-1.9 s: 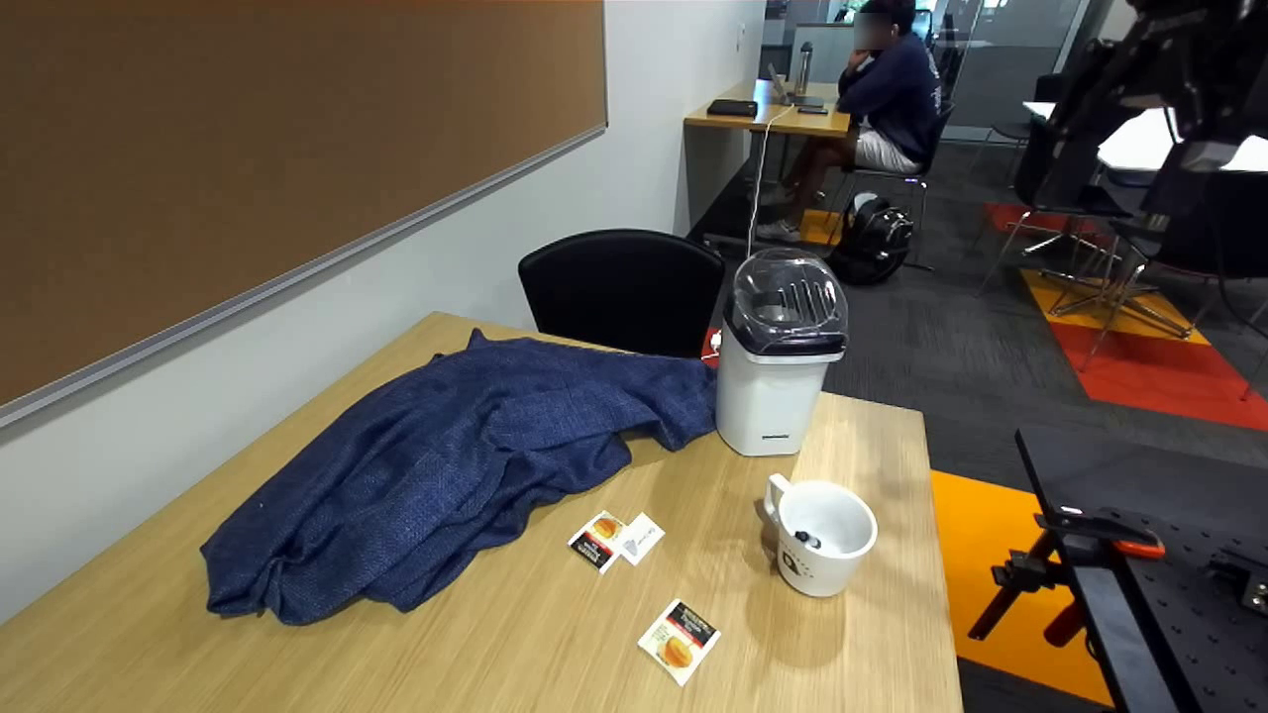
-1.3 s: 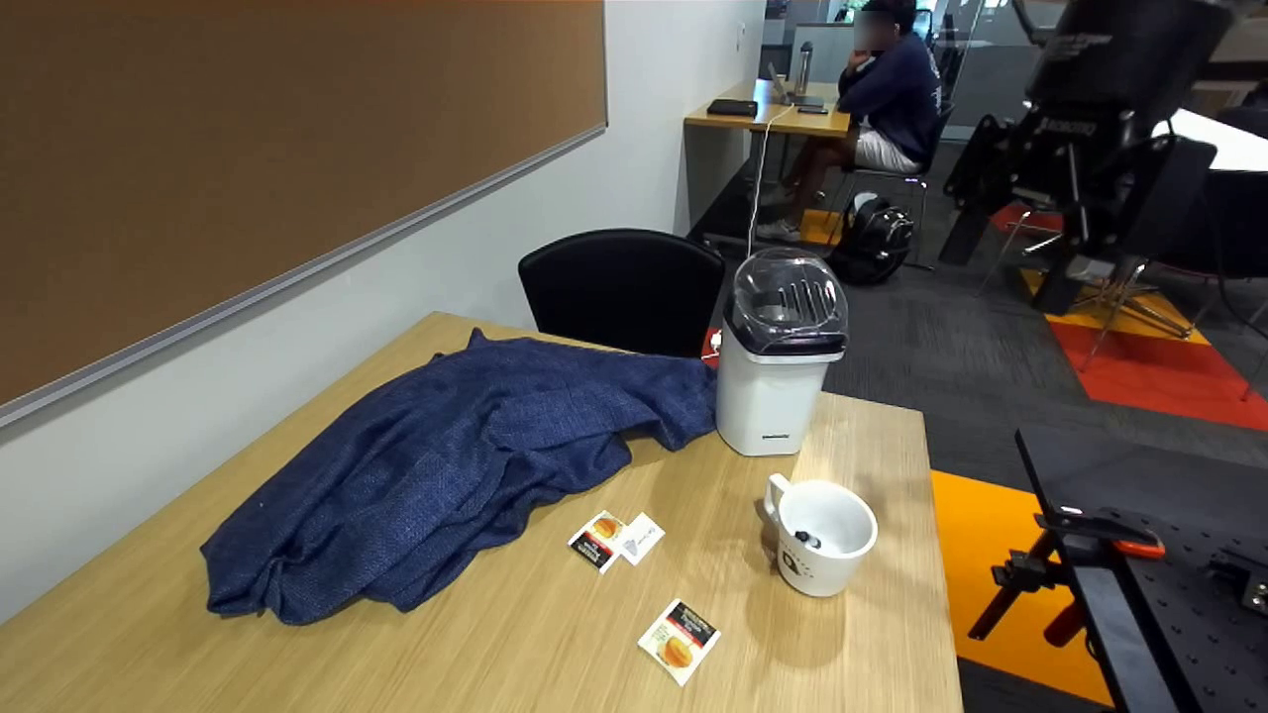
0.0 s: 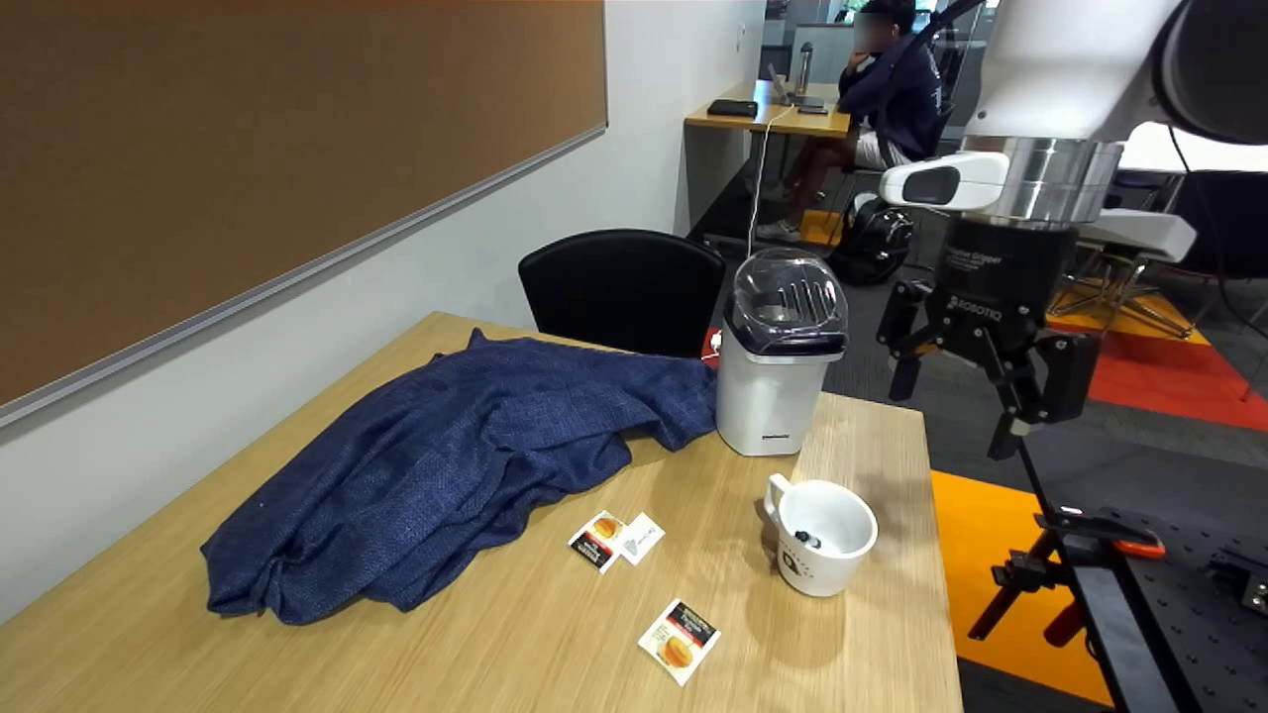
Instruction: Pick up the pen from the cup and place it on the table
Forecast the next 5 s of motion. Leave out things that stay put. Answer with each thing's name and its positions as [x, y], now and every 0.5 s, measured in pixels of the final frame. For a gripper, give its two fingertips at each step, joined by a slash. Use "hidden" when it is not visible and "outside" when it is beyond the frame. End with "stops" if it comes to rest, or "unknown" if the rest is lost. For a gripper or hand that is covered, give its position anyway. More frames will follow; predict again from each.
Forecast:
gripper: [897, 398]/[989, 450] [842, 396]/[922, 453] [838, 425]/[929, 476] [825, 441]/[913, 490] [794, 470]/[873, 518] [792, 473]/[871, 521] [794, 476]/[867, 521] [801, 485]/[856, 520] [804, 487]/[856, 517] stops

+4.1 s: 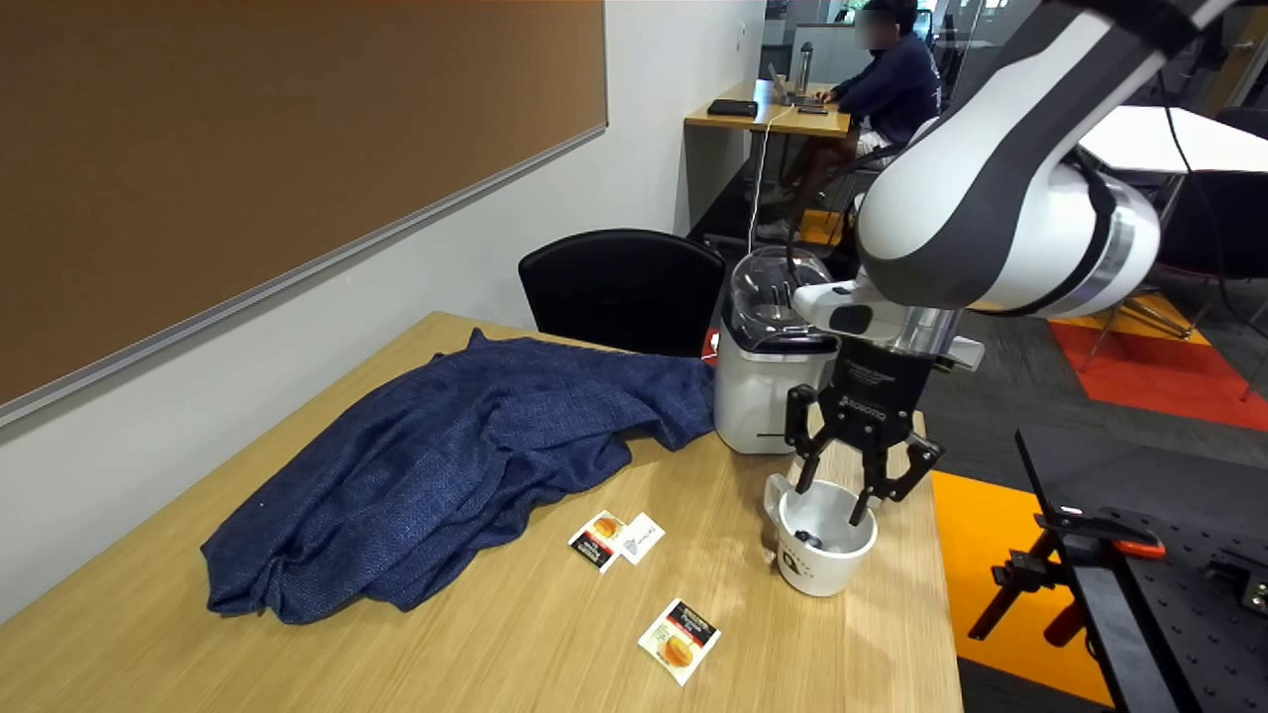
gripper: [805, 488]/[855, 516] [806, 492]/[855, 518] [805, 497]/[850, 521] [803, 503]/[842, 523] [802, 505]/[838, 524] [801, 507]/[837, 526] [797, 508]/[832, 526] [796, 510]/[832, 529] [792, 522]/[830, 542] [799, 531]/[814, 539] [808, 535]/[824, 543]

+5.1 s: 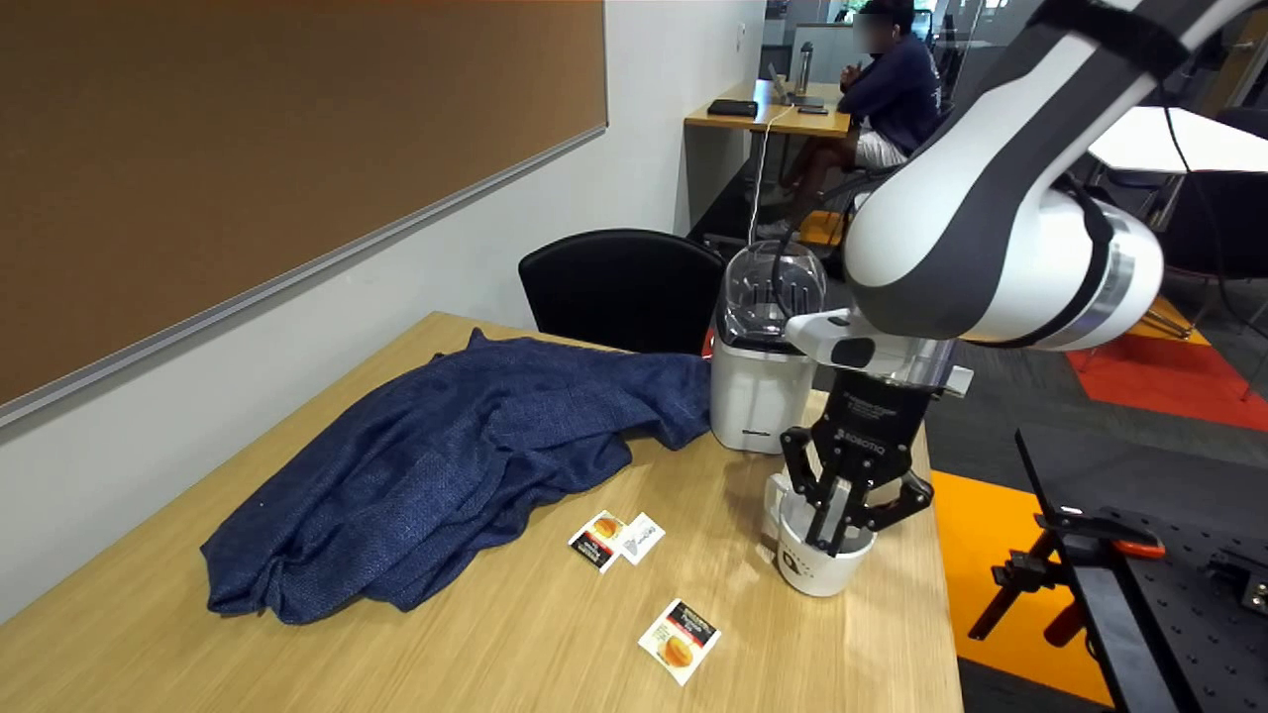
dark pen: [820, 545] [826, 521] [831, 496] [834, 488] [829, 521] [816, 575] [796, 613] [775, 623] [769, 657] hidden hidden
gripper: [817, 538]/[833, 546] [828, 515]/[844, 524] [824, 479]/[840, 491] [828, 466]/[846, 480] [818, 488]/[837, 505] [788, 537]/[802, 554] [756, 575]/[764, 592] [735, 588]/[741, 605] [729, 631]/[735, 648] [713, 635]/[726, 678] [708, 586]/[740, 678]

